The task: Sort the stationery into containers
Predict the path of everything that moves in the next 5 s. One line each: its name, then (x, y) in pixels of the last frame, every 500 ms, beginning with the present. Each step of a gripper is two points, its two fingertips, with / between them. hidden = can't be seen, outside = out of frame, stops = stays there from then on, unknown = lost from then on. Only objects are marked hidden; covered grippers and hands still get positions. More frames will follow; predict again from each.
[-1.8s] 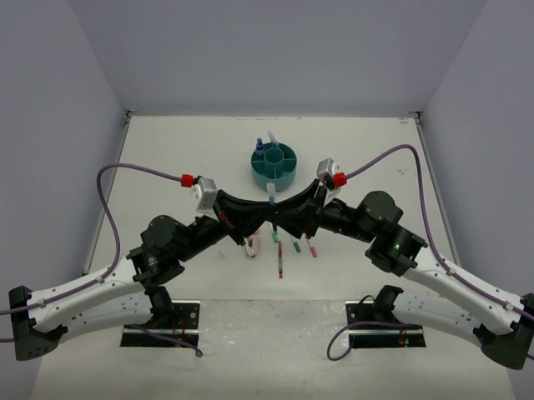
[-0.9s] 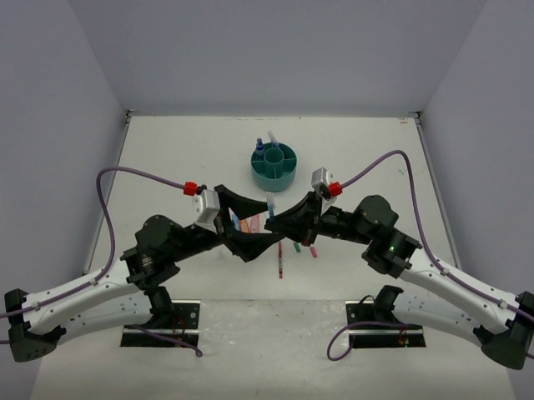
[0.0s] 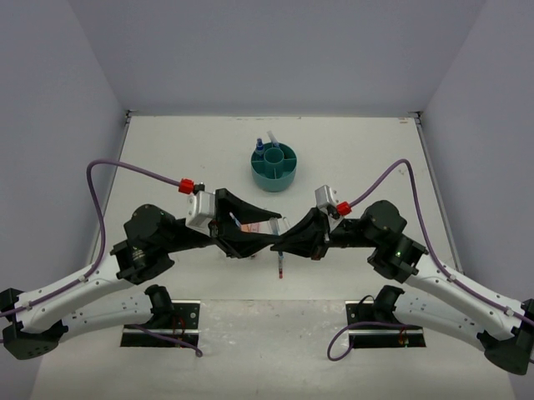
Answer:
blue pen with clear cap: (277, 241) (279, 244) (280, 244) (283, 240) (280, 233) (277, 239) (276, 244) (278, 246) (271, 241) (256, 236) (252, 224)
robot's left gripper: (281, 217)/(282, 236) (284, 225)/(284, 232) (283, 224)/(284, 227) (284, 213)/(285, 216) (276, 202)/(277, 204) (268, 193)/(278, 211) (268, 201)/(274, 221) (279, 220)/(279, 222) (280, 212)/(280, 213) (266, 208)/(266, 209) (267, 201)/(273, 209)
robot's right gripper: (271, 244)/(271, 243) (272, 250)/(272, 249) (274, 251)/(273, 250) (277, 241)/(277, 240) (274, 232)/(274, 231) (268, 240)/(268, 238) (270, 250)/(269, 248) (271, 251)/(270, 249) (266, 239)/(266, 238) (253, 241)/(254, 239) (246, 234)/(246, 233)

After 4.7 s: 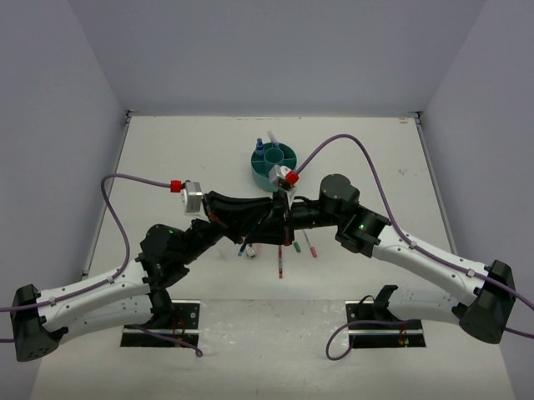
blue pen with clear cap: (249, 236) (255, 215) hidden hidden hidden hidden (278, 145) stops
robot's left gripper: (274, 203)/(274, 204) (248, 191)/(268, 209) (193, 191)/(219, 190) (183, 210)/(211, 215) (186, 211)/(214, 218) (186, 212)/(214, 219) (195, 219)/(227, 219) (194, 234)/(226, 226) (197, 247)/(225, 240) (210, 251)/(228, 246) (215, 251)/(226, 248)
robot's right gripper: (245, 236)/(245, 235) (247, 217)/(247, 216) (292, 147)/(294, 147) (296, 135)/(297, 135) (289, 146)/(290, 145) (281, 150)/(292, 145) (283, 156)/(296, 152) (275, 242)/(289, 237) (280, 249)/(289, 246) (285, 246)/(291, 244) (287, 246)/(290, 245)

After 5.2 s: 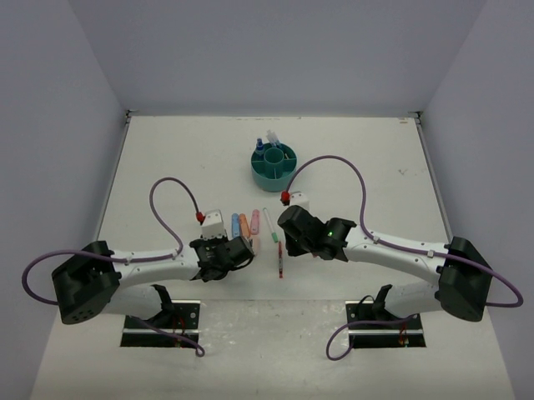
clear pen cap: hidden hidden (243, 238) (251, 241) (259, 245) (262, 245) (261, 243) (268, 238) (312, 222) (350, 208) (349, 210)
robot's left gripper: (217, 251)/(223, 250) (222, 250)/(223, 250) (245, 228)/(245, 228) (257, 241)/(257, 242) (258, 242)/(258, 243) (262, 242)/(262, 243) (261, 240)/(261, 242) (256, 221)/(262, 239) (239, 227)/(266, 230) (264, 264)/(286, 268) (274, 254)/(281, 255)
robot's right gripper: (287, 246)/(290, 245) (288, 245)/(290, 244) (272, 251)/(280, 242) (266, 248)/(267, 239) (266, 252)/(265, 244) (263, 249)/(263, 243) (262, 244)/(262, 243) (269, 237)/(270, 236) (323, 210)/(324, 209) (353, 209)/(354, 209) (352, 211)/(353, 211)

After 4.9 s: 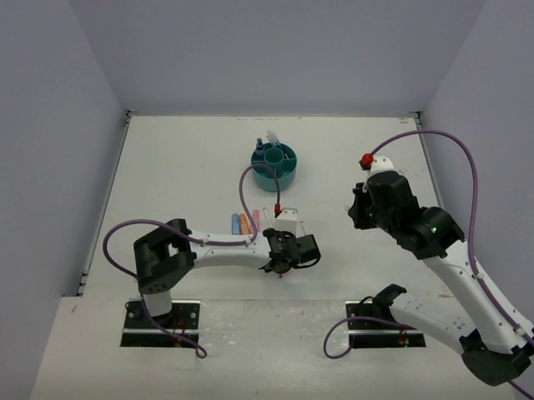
red pen: (280, 259) (280, 259) (276, 258) (273, 257) (266, 261) (258, 267) stops
clear pen cap: (350, 209) (346, 213) (321, 226) (296, 238) (291, 246) (288, 254) (285, 257) (282, 259) (277, 260) (274, 261) (276, 257)
robot's left gripper: (273, 254)/(281, 255) (279, 254)/(282, 254) (275, 249)/(275, 249) (275, 252)/(275, 252) (263, 269)/(263, 269) (256, 269)/(256, 269) (257, 268)/(257, 268) (259, 267)/(259, 267) (260, 267)/(260, 267) (256, 269)/(256, 269) (261, 264)/(261, 264)
robot's right gripper: (352, 211)/(353, 211) (350, 214)/(351, 214) (343, 215)/(344, 215) (303, 239)/(303, 238) (299, 244)/(300, 243) (293, 253)/(293, 252) (291, 255)/(292, 255) (287, 257)/(288, 256) (283, 257)/(283, 256) (279, 261)/(279, 258) (279, 262)/(279, 253)

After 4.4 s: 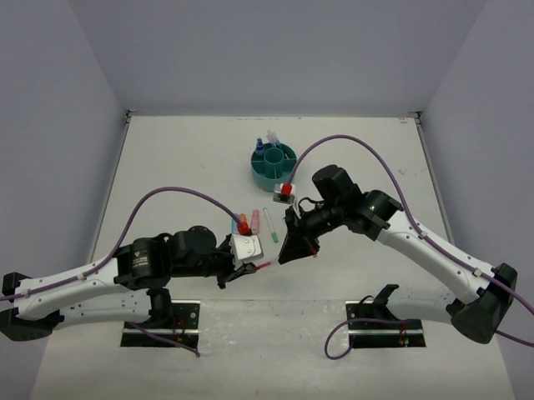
red pen: (255, 269) (256, 266) (258, 262) (253, 244) (258, 225) (259, 218) (264, 220) (264, 221) (262, 226) (257, 232) (271, 249)
clear pen cap: (274, 262) (276, 257) (278, 253) (272, 229) (266, 200) (261, 189) (266, 192) (265, 193) (262, 198) (256, 206) (279, 228)
robot's left gripper: (256, 269)/(256, 269) (261, 265)/(261, 265) (260, 262)/(260, 262) (255, 244)/(255, 244) (260, 218)/(260, 218) (260, 212)/(260, 212) (265, 215)/(265, 215) (260, 211)/(267, 222) (266, 218)/(271, 226) (271, 224)/(271, 224) (282, 243)/(283, 245)
robot's right gripper: (279, 260)/(279, 259) (278, 262)/(279, 254) (281, 267)/(282, 241) (288, 263)/(291, 234) (267, 247)/(266, 230) (263, 237)/(263, 224) (260, 234)/(259, 229) (259, 233)/(259, 232) (257, 242)/(257, 241) (259, 255)/(256, 227) (280, 222)/(284, 202)

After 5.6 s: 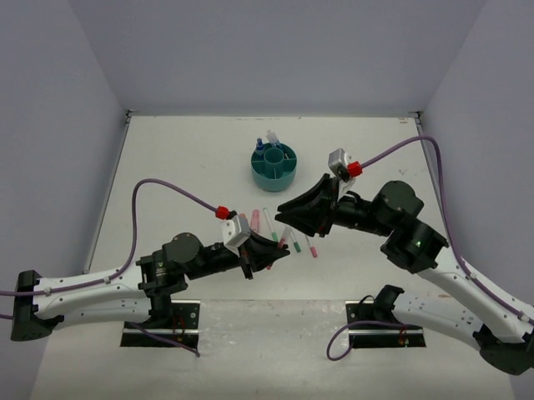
red pen: (276, 253) (276, 252) (277, 248) (274, 246) (270, 245) (266, 245) (263, 248) (262, 245) (261, 240) (253, 233) (257, 226)
clear pen cap: (285, 233) (286, 234) (285, 228) (282, 226) (277, 224) (272, 225) (271, 229) (270, 226) (267, 219) (256, 208) (254, 198)
robot's left gripper: (289, 248)/(289, 249) (289, 246)/(289, 247) (289, 244)/(290, 245) (285, 238)/(285, 239) (281, 238)/(281, 239) (278, 241)/(279, 242) (273, 242)/(274, 243) (274, 236)/(274, 237) (274, 235)/(274, 236) (264, 222)/(265, 223) (268, 214)/(269, 215)
robot's right gripper: (276, 214)/(278, 207) (275, 224)/(277, 215) (277, 221)/(277, 218) (273, 218)/(273, 215) (266, 217)/(266, 214) (260, 223)/(260, 221) (260, 227)/(260, 225) (255, 223)/(255, 220) (265, 221)/(271, 209) (279, 230)/(284, 217) (264, 252)/(264, 240)

